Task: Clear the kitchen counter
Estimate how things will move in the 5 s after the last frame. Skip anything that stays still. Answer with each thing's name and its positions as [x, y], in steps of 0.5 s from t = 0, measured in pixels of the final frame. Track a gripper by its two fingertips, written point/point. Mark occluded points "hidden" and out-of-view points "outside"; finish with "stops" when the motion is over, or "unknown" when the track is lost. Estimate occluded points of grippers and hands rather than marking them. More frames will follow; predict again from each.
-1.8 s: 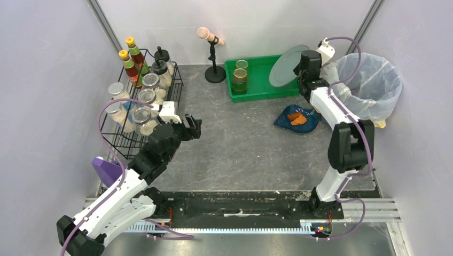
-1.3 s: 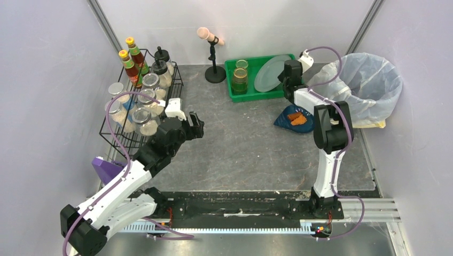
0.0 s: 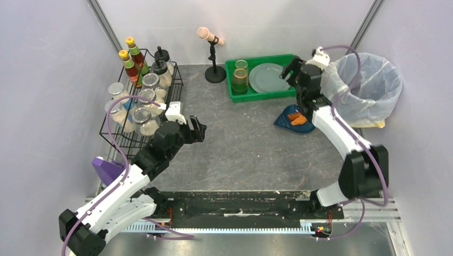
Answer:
dark blue leaf-shaped dish: [297, 119] [297, 119] [297, 119] [297, 119] [297, 119] [297, 119] [294, 123] [278, 125] [272, 102] [301, 76] [352, 62]
reddish-brown food piece: [294, 116] [294, 116] [294, 116] [294, 116] [294, 116] [294, 116] [290, 120] [273, 124] [266, 102] [295, 75] [347, 59]
orange fried food piece: [299, 120] [299, 120] [299, 120] [299, 120] [299, 120] [299, 121] [295, 124] [280, 125] [275, 102] [304, 77] [354, 66]
robot's right gripper: [286, 67]/[302, 74] [299, 111]/[315, 123] [304, 134]/[310, 148] [300, 130]/[302, 143] [299, 128]/[298, 138] [297, 129]/[297, 133] [297, 135]/[297, 136] [286, 147]/[287, 147] [279, 105]/[280, 106] [311, 80]/[311, 81] [355, 79]/[355, 80]

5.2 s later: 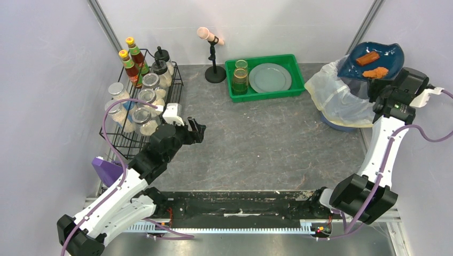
dark blue leaf-shaped dish: [372, 62] [386, 62] [396, 60] [387, 46] [330, 34] [278, 55] [275, 66] [273, 73] stops
reddish-brown food piece: [367, 59] [359, 79] hidden hidden hidden hidden hidden hidden hidden hidden hidden
robot's left gripper: [189, 125]/[204, 126] [188, 125]/[203, 125] [188, 125]/[203, 125] [188, 125]/[204, 125] [188, 125]/[204, 125] [188, 126]/[204, 126] [186, 121]/[202, 121] [185, 121]/[202, 122] [179, 117]/[196, 118] [160, 115]/[177, 116] [136, 126]/[154, 124]
robot's right gripper: [371, 80]/[371, 80] [393, 82]/[394, 82] [400, 76]/[401, 76] [402, 60]/[402, 61] [338, 48]/[338, 48] [288, 65]/[289, 66] [284, 77]/[284, 78] [279, 81]/[280, 81] [279, 77]/[281, 82] [280, 72]/[285, 82] [267, 79]/[278, 88]

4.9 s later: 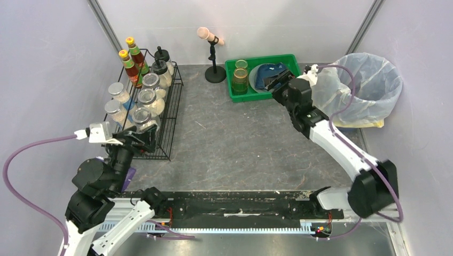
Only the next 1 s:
robot's left gripper: [137, 125]/[156, 123] [124, 136]/[142, 131] [118, 146]/[135, 139]
robot's right gripper: [267, 78]/[277, 88] [310, 106]/[334, 110] [328, 128]/[353, 135]

